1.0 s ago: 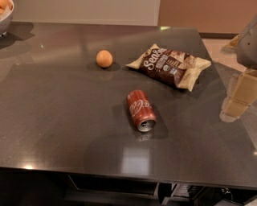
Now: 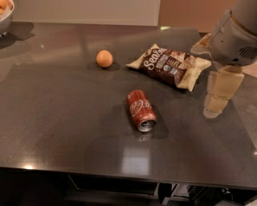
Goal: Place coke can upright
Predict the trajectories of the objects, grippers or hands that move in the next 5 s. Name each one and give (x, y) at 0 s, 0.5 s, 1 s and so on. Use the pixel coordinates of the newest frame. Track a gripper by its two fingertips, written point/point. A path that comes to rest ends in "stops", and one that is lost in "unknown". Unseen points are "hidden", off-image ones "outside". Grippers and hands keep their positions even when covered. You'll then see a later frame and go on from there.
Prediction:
robot gripper: (192, 50)/(209, 115) (165, 51)/(194, 115) (138, 55)/(180, 118) (123, 70)/(177, 120) (116, 84)/(177, 120) (111, 97)/(176, 120) (107, 109)/(176, 120) (107, 113)/(174, 118) (108, 113)/(173, 116) (118, 115)/(164, 117) (128, 117)/(157, 118)

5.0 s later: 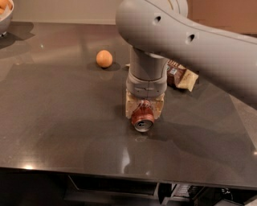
red coke can: (143, 111) (145, 103) (144, 96) (143, 91) (141, 86) (142, 91) (142, 95) (143, 99) (145, 105) (146, 108) (147, 111)
robot gripper: (128, 117)/(157, 118) (129, 107)/(157, 112) (129, 95)/(154, 107) (130, 84)/(149, 102) (131, 72)/(143, 97) (134, 77)/(140, 97) (138, 81)/(140, 100) (142, 85)/(143, 105) (145, 89)/(146, 110) (146, 92)/(147, 113) (147, 95)/(148, 117)

